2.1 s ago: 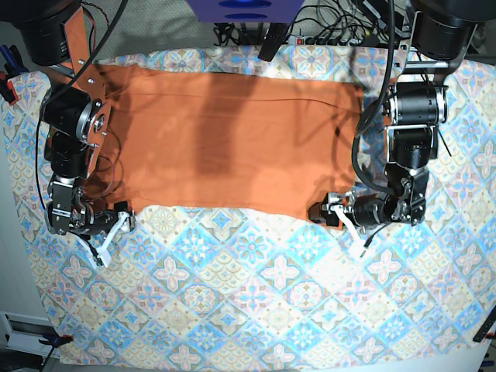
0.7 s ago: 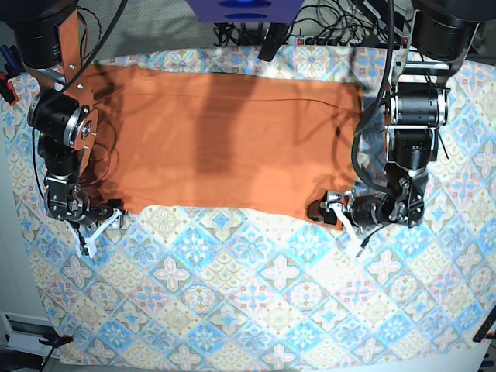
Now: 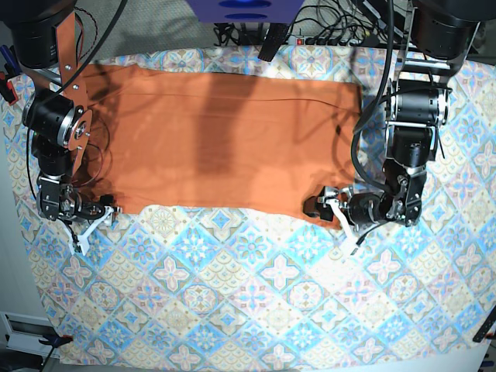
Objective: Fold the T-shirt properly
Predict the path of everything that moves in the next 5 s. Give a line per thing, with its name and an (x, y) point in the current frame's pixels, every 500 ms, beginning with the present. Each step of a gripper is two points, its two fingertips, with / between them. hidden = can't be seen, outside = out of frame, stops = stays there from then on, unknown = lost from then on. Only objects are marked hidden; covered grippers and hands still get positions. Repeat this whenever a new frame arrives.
orange T-shirt: (220, 141) (220, 141) (216, 141) (211, 141) (208, 141) (209, 140) (211, 138) (213, 135) stops
robot's left gripper: (329, 196)/(309, 189) (327, 191)/(314, 187) (325, 186)/(318, 184) (322, 183)/(319, 182) (324, 180)/(322, 178) (329, 175)/(326, 173) (333, 176)/(331, 175) (338, 182)/(336, 181) (342, 166)/(340, 165) (329, 191)/(324, 186) (326, 209)/(304, 192)
robot's right gripper: (110, 204)/(89, 203) (108, 203)/(90, 202) (96, 198)/(94, 198) (73, 192)/(71, 192) (64, 198)/(62, 198) (61, 190)/(59, 190) (56, 185)/(54, 185) (45, 170)/(44, 170) (35, 147)/(33, 147) (43, 147)/(41, 147) (48, 150)/(47, 150)

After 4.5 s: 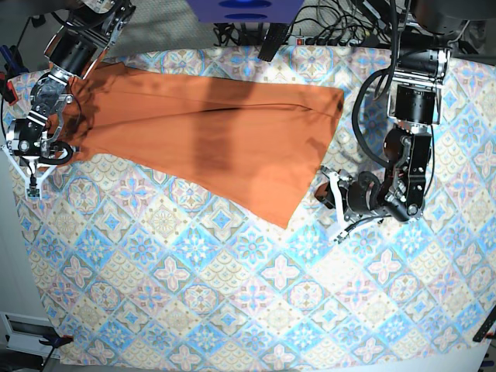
orange T-shirt: (215, 134) (215, 134) (215, 134) (214, 133) (210, 132) (208, 136) (213, 135) (216, 133) (218, 131) (217, 122) (215, 116)
robot's left gripper: (329, 191)/(324, 186) (326, 209)/(304, 192) (303, 199)/(282, 187) (289, 206)/(267, 197) (257, 184)/(256, 184) (288, 194)/(287, 193) (306, 193)/(305, 193) (322, 204)/(322, 203) (334, 179)/(333, 179) (340, 161)/(339, 160) (345, 142)/(344, 141)
robot's right gripper: (43, 147)/(41, 147) (48, 150)/(47, 150) (48, 147)/(46, 147) (48, 147)/(46, 147) (48, 147)/(46, 147) (44, 154)/(42, 154) (55, 169)/(53, 170) (61, 170)/(59, 170) (57, 160)/(55, 160) (52, 145)/(50, 145) (53, 129)/(51, 129)

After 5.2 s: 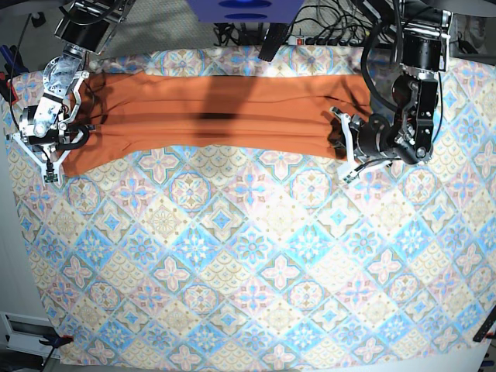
robot's left gripper: (339, 133)/(338, 132) (346, 135)/(339, 128) (361, 147)/(354, 141) (356, 135)/(349, 128) (366, 130)/(350, 115) (388, 115)/(371, 104) (372, 123)/(356, 112) (377, 136)/(360, 123) (397, 120)/(380, 108) (402, 104)/(384, 93) (392, 101)/(375, 94)
robot's right gripper: (53, 128)/(51, 128) (61, 115)/(48, 116) (51, 131)/(36, 132) (66, 132)/(49, 134) (66, 133)/(49, 135) (65, 133)/(49, 134) (66, 134)/(49, 135) (55, 140)/(39, 141) (39, 107)/(24, 106) (41, 97)/(25, 97) (41, 90)/(26, 89)

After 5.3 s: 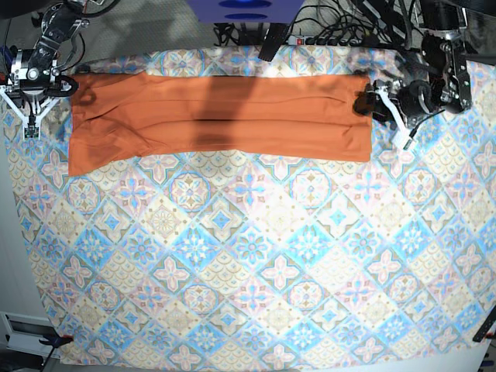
orange T-shirt: (216, 117) (216, 117) (216, 117) (216, 116) (214, 115) (206, 118) (189, 117) (175, 118) (164, 120) stops
robot's left gripper: (374, 104)/(359, 98) (367, 108)/(352, 102) (348, 106)/(334, 98) (343, 99)/(341, 98) (323, 102)/(320, 101) (286, 118)/(284, 116) (255, 119)/(253, 116) (227, 127)/(225, 125) (197, 127)/(196, 125) (194, 122)/(188, 99) (159, 132)/(153, 107)
robot's right gripper: (41, 90)/(26, 90) (41, 88)/(26, 88) (41, 89)/(25, 89) (41, 88)/(26, 88) (41, 88)/(26, 88) (41, 88)/(26, 87) (32, 83)/(17, 83) (31, 84)/(16, 84) (32, 83)/(16, 84) (32, 83)/(16, 84) (31, 91)/(15, 91)

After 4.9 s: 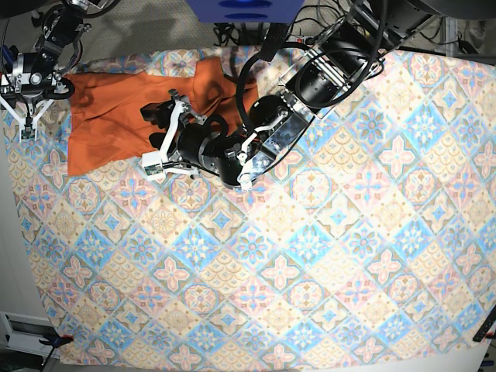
robot's left gripper: (164, 130)/(159, 106) (216, 180)/(207, 170) (336, 167)/(325, 158) (344, 152)/(333, 144) (344, 152)/(333, 144) (343, 152)/(332, 144) (334, 140)/(324, 132) (339, 148)/(328, 138) stops
robot's right gripper: (31, 89)/(16, 90) (28, 109)/(13, 109) (20, 114)/outside (38, 99)/(4, 103) (69, 102)/(36, 108) (59, 127)/(24, 134) (79, 112)/(45, 114) (82, 116)/(51, 111) (83, 125)/(60, 117) (93, 120)/(70, 113) (104, 114)/(80, 109)

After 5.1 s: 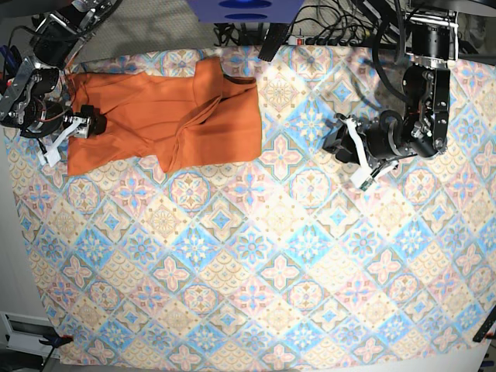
orange T-shirt: (164, 120) (164, 120) (163, 119) (166, 123) (170, 126) (183, 122) (207, 124) (220, 120) (228, 118) stops
robot's left gripper: (339, 148)/(328, 138) (339, 148)/(328, 139) (339, 148)/(328, 139) (347, 146)/(337, 136) (350, 140)/(339, 131) (363, 141)/(352, 132) (370, 133)/(359, 125) (370, 133)/(359, 125) (374, 135)/(363, 127) (418, 133)/(407, 124) (431, 126)/(419, 119)
robot's right gripper: (106, 112)/(81, 108) (103, 102)/(87, 101) (97, 100)/(95, 100) (91, 124)/(89, 125) (94, 132)/(92, 133) (151, 121)/(149, 122) (202, 125)/(200, 127) (242, 118)/(240, 119) (245, 114)/(243, 116) (259, 113)/(244, 124) (234, 151)/(213, 153)

